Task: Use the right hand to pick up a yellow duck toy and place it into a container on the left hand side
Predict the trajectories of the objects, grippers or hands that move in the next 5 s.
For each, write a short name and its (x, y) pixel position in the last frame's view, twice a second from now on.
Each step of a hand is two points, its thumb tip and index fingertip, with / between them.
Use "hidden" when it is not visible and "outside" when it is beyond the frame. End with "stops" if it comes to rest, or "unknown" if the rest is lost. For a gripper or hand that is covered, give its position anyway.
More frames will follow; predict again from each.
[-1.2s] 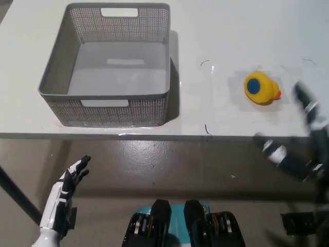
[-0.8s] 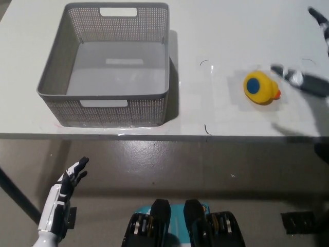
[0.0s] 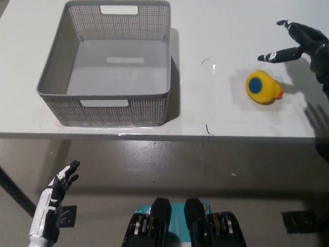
left robot hand: (65, 180)/(78, 163) (65, 178)/(78, 161) (64, 176)/(77, 159) (63, 174)/(77, 157) (64, 171)/(78, 154) (66, 169)/(79, 152) (67, 168)/(80, 151) (66, 166)/(80, 149) (64, 163)/(78, 147) (60, 163)/(74, 146) (59, 163)/(73, 146)
right robot hand: (258, 59)/(277, 23) (257, 69)/(272, 36) (260, 83)/(272, 52) (260, 97)/(272, 67) (258, 104)/(271, 74) (255, 104)/(268, 74) (247, 96)/(259, 67) (238, 92)/(250, 64) (239, 94)/(251, 66) (241, 99)/(253, 69) (245, 95)/(253, 71)

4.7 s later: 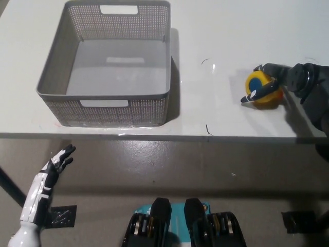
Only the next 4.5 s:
yellow rubber duck: (263, 87) (265, 86) (265, 55) hidden hidden (89, 6) (120, 57) (136, 77) (136, 79) (133, 80)
left robot hand: (59, 163)/(73, 146) (59, 163)/(72, 147) (58, 162)/(72, 146) (58, 165)/(72, 149) (61, 168)/(75, 152) (65, 167)/(79, 151) (68, 164)/(82, 148) (69, 164)/(85, 148) (70, 165)/(85, 149) (67, 163)/(82, 147)
right robot hand: (241, 101)/(253, 70) (248, 91)/(252, 72) (249, 58)/(256, 33) outside outside (68, 10)/(79, 0) (88, 21)/(106, 0) outside (198, 126)/(220, 74) (197, 182)/(217, 130)

